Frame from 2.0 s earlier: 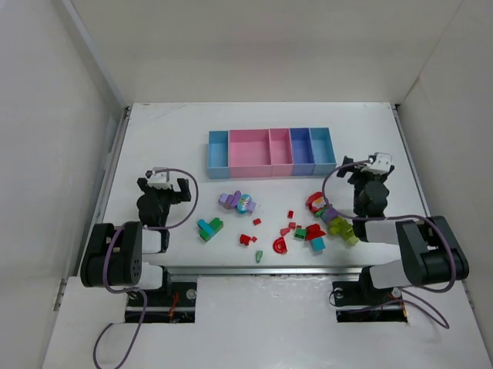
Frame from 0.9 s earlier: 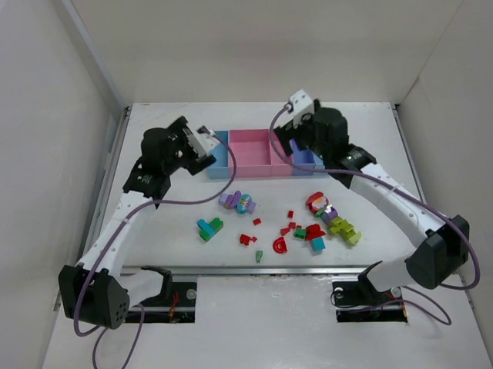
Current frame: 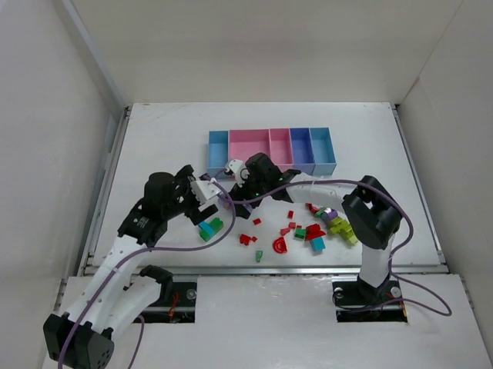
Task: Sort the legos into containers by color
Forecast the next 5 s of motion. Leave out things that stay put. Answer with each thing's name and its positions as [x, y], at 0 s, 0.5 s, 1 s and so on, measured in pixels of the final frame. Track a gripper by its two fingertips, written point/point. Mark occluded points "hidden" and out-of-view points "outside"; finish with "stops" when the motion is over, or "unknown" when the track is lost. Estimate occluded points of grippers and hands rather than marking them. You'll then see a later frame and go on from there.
purple rounded brick: hidden hidden hidden [243, 181] [245, 178] [256, 170] [254, 176] hidden hidden [247, 158] hidden
purple brick with tan face: [229, 201] [229, 201] [231, 195] [232, 188] hidden [213, 191] stops
small lavender brick: [223, 199] [223, 199] hidden hidden [217, 194] [210, 197] stops
robot's left gripper: [195, 179]/[211, 205] [193, 183]/[210, 208] [199, 185]/[213, 211] [226, 153]/[230, 182] [233, 160]/[230, 187] [246, 163]/[243, 191] [249, 161]/[247, 189] [252, 168]/[249, 189] [250, 169]/[248, 187] [247, 148]/[250, 166] [226, 134]/[236, 148]
robot's right gripper: [234, 214]/[246, 195] [235, 210]/[246, 197] [239, 208]/[249, 195] [247, 191]/[256, 176] [252, 190]/[261, 175] [255, 183]/[263, 169] [250, 189]/[257, 174] [250, 189]/[256, 174] [251, 187]/[258, 172] [276, 182]/[287, 174] [284, 174]/[296, 169]

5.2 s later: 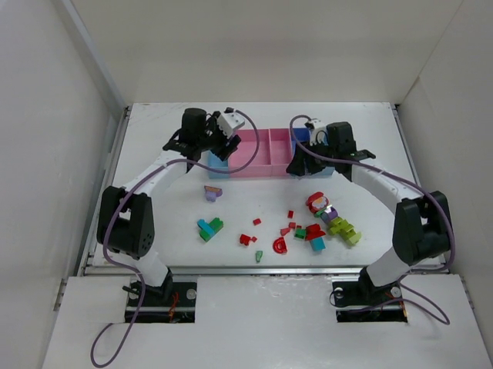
teal oval printed brick: hidden hidden hidden hidden [332, 137] [300, 151] [290, 157] [286, 162] [284, 171] [284, 168] [280, 152]
purple rounded brick: hidden hidden [299, 139] [309, 141] hidden hidden hidden hidden hidden hidden [301, 161]
robot's left gripper: [227, 134]/[237, 147] [255, 134]/[262, 149] [308, 135]/[314, 150] [307, 134]/[313, 152] [304, 140]/[307, 164] [297, 131]/[292, 163] [298, 146]/[287, 174] [295, 151]/[287, 168] [290, 163]/[285, 171] [286, 162]/[282, 171] [278, 148]/[276, 157]
robot's right gripper: [287, 170]/[299, 166] [307, 147]/[321, 147] [329, 134]/[344, 137] [340, 133]/[356, 136] [326, 139]/[340, 136] [290, 161]/[295, 153] [285, 163]/[289, 155] [280, 171]/[282, 163] [278, 175]/[280, 168] [283, 171]/[289, 161] [293, 164]/[304, 145]

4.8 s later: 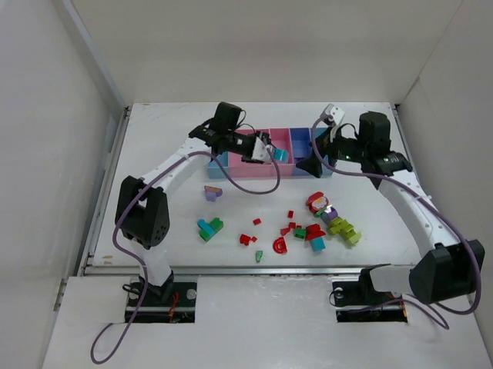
teal oval printed brick: [280, 155] [280, 148] [280, 143] [282, 138] [287, 130] [293, 122] [310, 125] [324, 138] [320, 151] hidden hidden
robot's left gripper: [277, 151]/[275, 160] [279, 147]/[278, 156] [281, 143]/[280, 151] [276, 135]/[277, 142] [267, 123]/[272, 128] [272, 120]/[277, 126] [309, 129]/[313, 134] [325, 136]/[330, 139] [317, 145]/[324, 149] [280, 118]/[285, 132] [210, 175]/[210, 188]
robot's right gripper: [296, 164]/[308, 145] [289, 161]/[300, 143] [283, 154]/[288, 144] [295, 149]/[300, 142] [304, 146]/[311, 145] [297, 143]/[314, 141] [353, 122]/[377, 132] [357, 139]/[382, 151] [357, 141]/[383, 151] [330, 143]/[356, 144] [264, 169]/[283, 155]

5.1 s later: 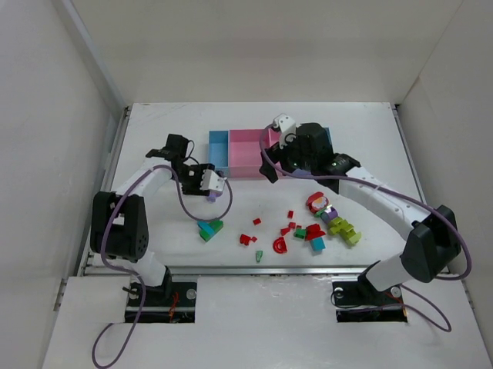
purple brick with tan face: [213, 191] hidden hidden hidden [233, 170] [247, 145] [250, 142] [247, 147] [250, 132] [243, 117] [256, 125]
small lavender brick: [210, 197] hidden hidden [216, 201] [232, 177] [248, 151] hidden hidden [266, 161] [281, 164] [297, 158]
robot's left gripper: [207, 180]/[205, 192] [206, 187]/[201, 198] [213, 189]/[209, 196] [215, 192]/[213, 196] [228, 168]/[227, 173] [241, 143]/[242, 149] [244, 143]/[245, 148] [245, 147]/[247, 152] [250, 142]/[252, 146] [237, 121]/[240, 124] [246, 128]/[249, 132]
robot's right gripper: [260, 170]/[279, 154] [255, 172]/[274, 157] [255, 172]/[274, 157] [254, 173]/[274, 158] [253, 162]/[274, 150] [246, 154]/[260, 149] [245, 155]/[253, 151] [247, 152]/[251, 151] [255, 149]/[260, 148] [281, 152]/[287, 153] [297, 149]/[311, 151]

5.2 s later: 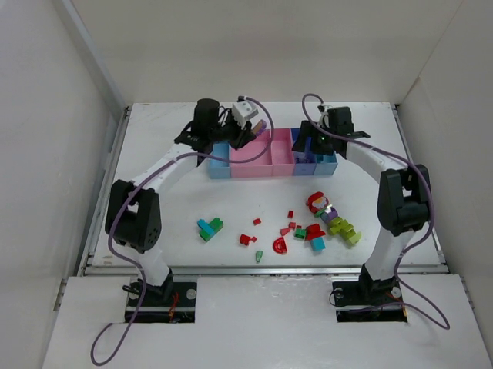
purple brick with tan face: [260, 128] [292, 133] [303, 140] stops
long green brick: [212, 229] [212, 229] [212, 229] [212, 229] [212, 229] [212, 229] [214, 225] [219, 216] [220, 200] [211, 175] [206, 171]
long teal brick: [206, 227] [206, 227] [206, 227] [206, 227] [206, 227] [206, 227] [209, 221] [216, 211] [221, 194] [217, 170] [211, 168]
robot's left gripper: [254, 133]/[256, 136] [296, 130]/[298, 133] [299, 140]/[310, 147] [276, 130]/[281, 159] [199, 166]/[208, 193] [125, 165]/[160, 165] [103, 177]/[138, 168] [105, 175]/[140, 168] [158, 167]/[187, 186] [189, 154]/[199, 185] [197, 161]/[201, 189]
robot's right gripper: [293, 149]/[312, 151] [325, 131]/[349, 135] [332, 140]/[356, 145] [318, 147]/[344, 146] [253, 189]/[270, 169] [222, 215]/[216, 189] [219, 236]/[207, 215] [215, 232]/[210, 224] [230, 195]/[229, 185] [223, 185]/[223, 174] [211, 181]/[211, 170]

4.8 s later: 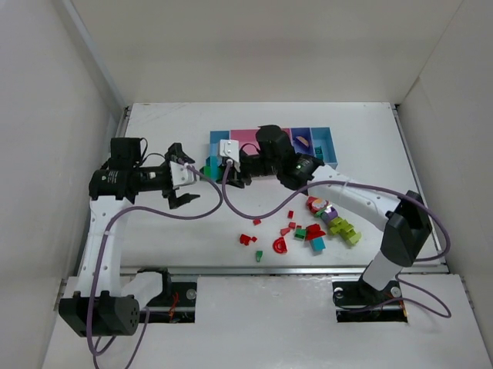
long green brick: [208, 170] [202, 173] [201, 173] [201, 173] hidden hidden hidden hidden hidden [225, 160] hidden
long teal brick: [213, 168] [206, 168] [207, 169] [215, 164] [232, 152] [249, 140] [260, 132] [263, 130] [266, 128] [260, 143] [250, 164]
robot's left gripper: [195, 162]/[200, 195] [198, 162]/[201, 186] [199, 170]/[200, 180] [198, 159]/[201, 168] [221, 142]/[225, 149] [215, 144]/[219, 150] [218, 148]/[222, 154] [220, 148]/[223, 155] [220, 149]/[226, 163] [219, 136]/[222, 162] [251, 148]/[239, 175]
robot's right gripper: [216, 181]/[216, 171] [209, 182]/[209, 172] [206, 184]/[206, 173] [241, 169]/[244, 160] [261, 151]/[266, 143] [259, 145]/[264, 137] [257, 145]/[262, 137] [262, 142]/[267, 134] [264, 140]/[269, 132] [261, 156]/[262, 147] [254, 176]/[251, 167]

